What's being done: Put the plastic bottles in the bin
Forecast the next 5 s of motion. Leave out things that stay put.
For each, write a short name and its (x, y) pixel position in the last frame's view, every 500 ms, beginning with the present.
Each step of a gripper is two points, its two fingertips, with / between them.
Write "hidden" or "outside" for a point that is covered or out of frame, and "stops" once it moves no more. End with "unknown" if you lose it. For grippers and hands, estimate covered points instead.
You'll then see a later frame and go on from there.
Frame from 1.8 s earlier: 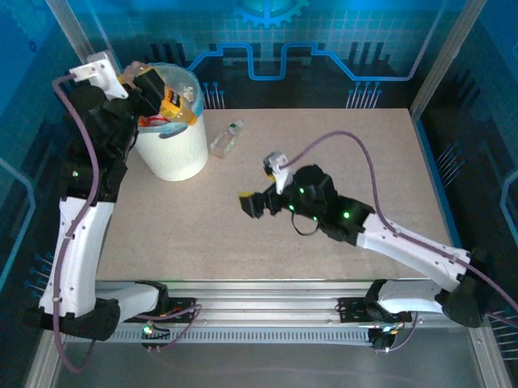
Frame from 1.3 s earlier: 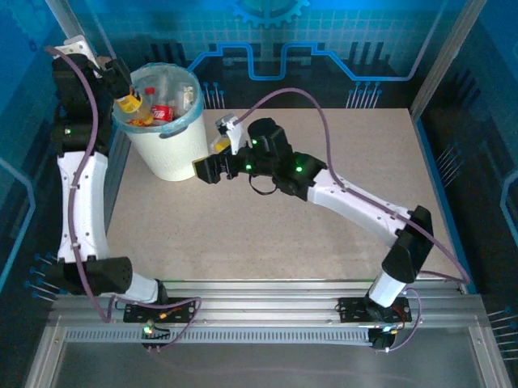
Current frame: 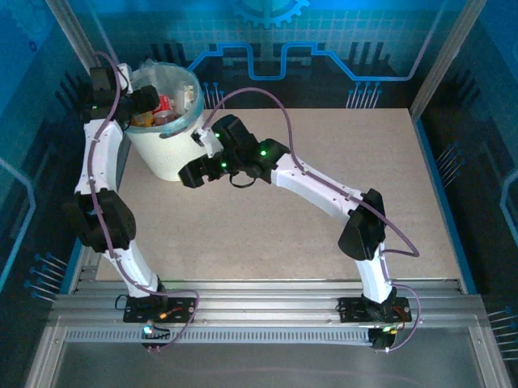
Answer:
clear plastic bottle with white cap: hidden hidden hidden (226, 139) (226, 139) (226, 139) (229, 141) (232, 147) (231, 156) (229, 165) (226, 174)
robot's left gripper: (129, 102)/(151, 96) (100, 94)/(127, 86) (172, 129)/(193, 129) (231, 127)/(254, 133) (237, 125)/(259, 131) (221, 124)/(242, 126) (221, 137)/(242, 137) (232, 148)/(245, 147) (260, 143)/(275, 146) (233, 157)/(246, 165) (224, 181)/(234, 194)
robot's right gripper: (182, 178)/(202, 167) (185, 194)/(206, 180) (226, 191)/(248, 178) (271, 182)/(296, 175) (276, 189)/(300, 184) (276, 199)/(300, 195) (275, 199)/(299, 195) (275, 199)/(298, 195) (288, 183)/(312, 177) (277, 171)/(296, 160) (235, 181)/(247, 162)

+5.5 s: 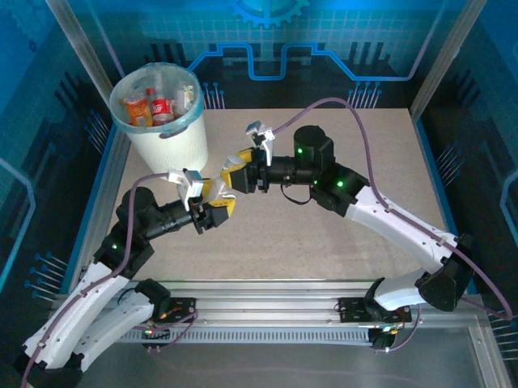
clear plastic bottle with white cap: (223, 183) (222, 185) (229, 192) (212, 162) (188, 122) (165, 82) (166, 82) (173, 92) (176, 95) stops
robot's left gripper: (225, 186)/(234, 200) (225, 183)/(238, 200) (227, 184)/(239, 202) (230, 187)/(241, 204) (228, 185)/(238, 198) (171, 93)/(190, 98) (158, 81)/(176, 82) (157, 97)/(181, 98) (159, 89)/(172, 88) (165, 99)/(175, 98) (163, 99)/(176, 97)
robot's right gripper: (223, 174)/(228, 164) (218, 176)/(222, 166) (224, 185)/(229, 175) (224, 187)/(229, 176) (223, 190)/(234, 167) (243, 151)/(269, 134) (242, 160)/(268, 145) (244, 166)/(269, 153) (242, 168)/(268, 155) (240, 171)/(265, 158) (240, 172)/(265, 159)

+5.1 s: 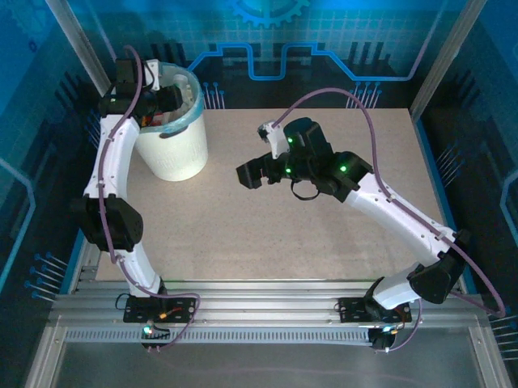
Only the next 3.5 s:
robot's left gripper: (160, 99)/(176, 97) (124, 101)/(150, 98) (147, 194)/(167, 189) (156, 197)/(178, 193) (167, 188)/(192, 187) (169, 181)/(194, 181) (171, 181)/(196, 182) unknown
robot's right gripper: (240, 171)/(265, 158) (240, 169)/(266, 157) (314, 174)/(344, 170) (335, 188)/(364, 184) (332, 190)/(358, 185) (333, 183)/(359, 178) (333, 183)/(359, 178) unknown

